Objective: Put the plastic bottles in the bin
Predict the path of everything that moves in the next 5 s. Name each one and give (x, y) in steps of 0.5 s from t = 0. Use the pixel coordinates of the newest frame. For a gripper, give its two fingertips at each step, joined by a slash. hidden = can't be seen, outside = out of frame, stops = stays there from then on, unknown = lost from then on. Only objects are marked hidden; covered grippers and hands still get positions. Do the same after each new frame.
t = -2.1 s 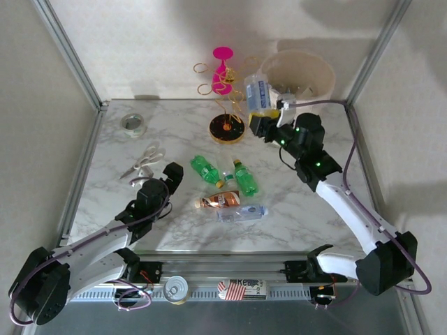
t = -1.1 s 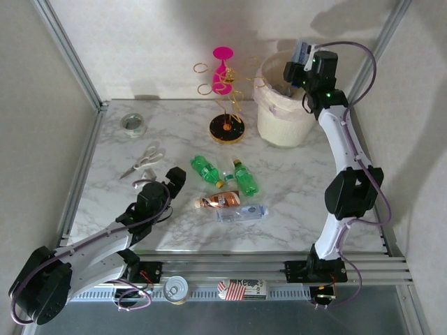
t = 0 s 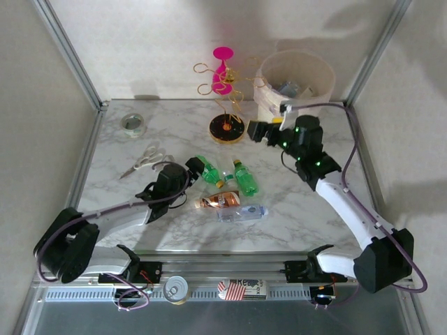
green bottle with yellow cap: (206, 171) (206, 172) (205, 173) (204, 171) (201, 167) (193, 165) (188, 166) (192, 162) (229, 133) (266, 104) (296, 81)
robot's left gripper: (186, 178)/(200, 163) (197, 171)/(214, 157) (195, 175)/(212, 163) (195, 175)/(206, 167) (195, 163)/(205, 154) (190, 166)/(200, 157) (182, 167)/(192, 158) (178, 169)/(192, 154) (161, 166)/(172, 149) (152, 184)/(161, 166) (167, 188)/(180, 172)
robot's right gripper: (251, 121)/(272, 120) (246, 155)/(265, 154) (251, 161)/(270, 159) (249, 164)/(267, 161) (219, 180)/(234, 173) (201, 181)/(210, 175) (194, 186)/(201, 180) (195, 185)/(200, 182) (204, 175)/(209, 172) (248, 134)/(255, 133) (297, 99)/(304, 100)

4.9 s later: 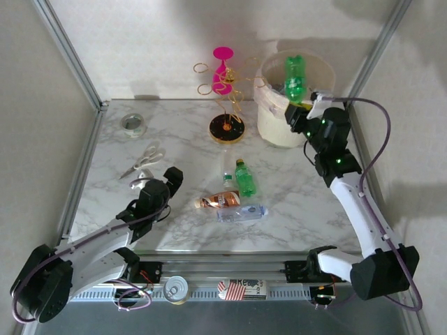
green bottle with yellow cap: (295, 81) (299, 83) (303, 87) (306, 94) stops
clear bottle with green label: (228, 170) (228, 170) (228, 170) (228, 170) (228, 170) (228, 170) (228, 170) (225, 168) (217, 164) (219, 169) (222, 169)
robot's left gripper: (165, 187)/(176, 170) (174, 186)/(188, 171) (175, 184)/(189, 170) (181, 174)/(197, 161) (201, 166)/(220, 157) (215, 172)/(236, 168) (215, 173)/(232, 171) (215, 173)/(227, 172) (213, 166)/(225, 165) (213, 174)/(225, 176) (216, 175)/(227, 179)
robot's right gripper: (290, 105)/(298, 105) (297, 84)/(305, 86) (294, 77)/(317, 85) (300, 97)/(323, 104) (278, 151)/(296, 159) (277, 164)/(295, 173) (275, 164)/(291, 173) (269, 164)/(284, 171) (241, 165)/(254, 167) (217, 163)/(229, 162) (214, 164)/(223, 164)

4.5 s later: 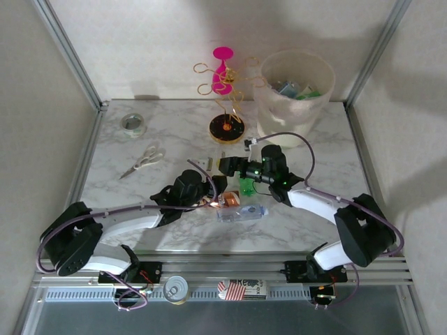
clear bottle with green label: (219, 169) (222, 169) (226, 169) (244, 144) (281, 83) (296, 72) (285, 79) (277, 80) stops
robot's left gripper: (213, 174)/(225, 176) (216, 175)/(227, 179) (211, 171)/(230, 177) (186, 167)/(207, 167) (174, 175)/(194, 169) (172, 183)/(190, 176) (171, 183)/(189, 175) (171, 182)/(189, 175) (172, 183)/(190, 175) stops
robot's right gripper: (217, 163)/(229, 162) (214, 164)/(223, 164) (216, 162)/(223, 162) (241, 136)/(249, 137) (281, 69)/(292, 71) (299, 60)/(309, 65) (287, 63)/(301, 72) (295, 66)/(313, 74) (258, 123)/(277, 124) (239, 173)/(258, 171) (238, 180)/(257, 177)

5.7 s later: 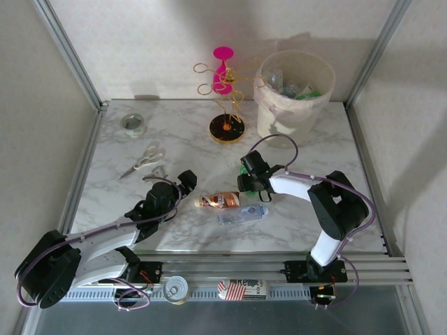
green bottle with yellow cap: (248, 178) (266, 139) (284, 99) (302, 60) (297, 65) (292, 71) stops
robot's left gripper: (174, 183)/(190, 172) (174, 183)/(190, 172) (169, 183)/(184, 172) (164, 185)/(180, 174) (162, 187)/(176, 175) (162, 189)/(177, 178) (176, 182)/(193, 173) (190, 193)/(213, 195) (205, 193)/(227, 204) (205, 192)/(227, 202) (214, 192)/(225, 197)
robot's right gripper: (243, 184)/(257, 182) (243, 166)/(257, 165) (272, 117)/(285, 119) (291, 69)/(304, 73) (286, 70)/(300, 76) (290, 71)/(310, 76) (262, 128)/(284, 128) (256, 163)/(274, 167) (256, 160)/(274, 164) stops

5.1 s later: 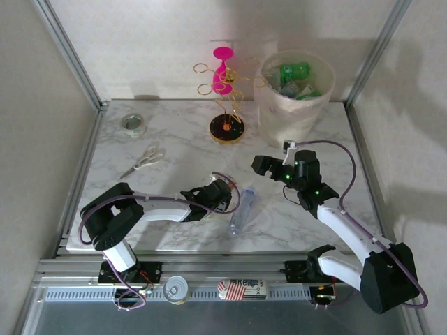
brown coffee bottle: (221, 193) (221, 179) (223, 177) (223, 178) (228, 167) (285, 99) (307, 75) (304, 84) (295, 87) stops
robot's left gripper: (214, 192)/(226, 196) (216, 179)/(227, 182) (220, 178)/(231, 181) (219, 179)/(232, 184) (194, 171)/(216, 173) (170, 179)/(189, 171) (167, 182)/(185, 173) (166, 182)/(183, 172) (165, 182)/(181, 172) (164, 183)/(181, 173) (158, 181)/(174, 169)
robot's right gripper: (254, 159)/(271, 163) (242, 161)/(257, 164) (224, 166)/(236, 166) (222, 165)/(229, 165) (227, 150)/(235, 149) (292, 81)/(304, 83) (318, 58)/(330, 63) (307, 68)/(317, 73) (305, 57)/(325, 66) (290, 82)/(312, 90) (242, 154)/(264, 157)

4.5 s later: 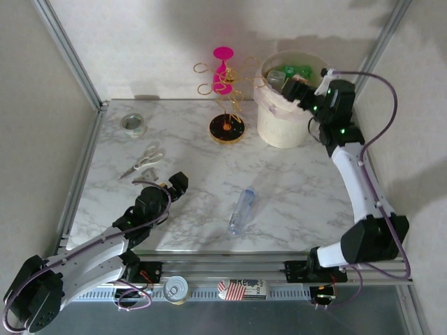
clear bluish water bottle: (242, 211) (242, 211) (242, 211) (242, 211) (242, 211) (242, 193) (265, 131) (288, 100) (312, 70) (310, 75) (309, 78)
robot's left gripper: (164, 183)/(181, 173) (157, 181)/(173, 169) (146, 189)/(159, 174) (144, 190)/(157, 175) (144, 190)/(156, 174) (147, 190)/(159, 175) (153, 184)/(165, 170) (160, 184)/(173, 172) (166, 186)/(180, 174) stops
robot's right gripper: (289, 83)/(311, 91) (242, 155)/(264, 158) (230, 196)/(252, 202) (234, 200)/(251, 209) (238, 203)/(247, 208) (237, 187)/(246, 190) (263, 115)/(273, 117) (302, 51)/(314, 52) (313, 61)/(325, 62) (304, 66)/(323, 68) (303, 63)/(325, 66)

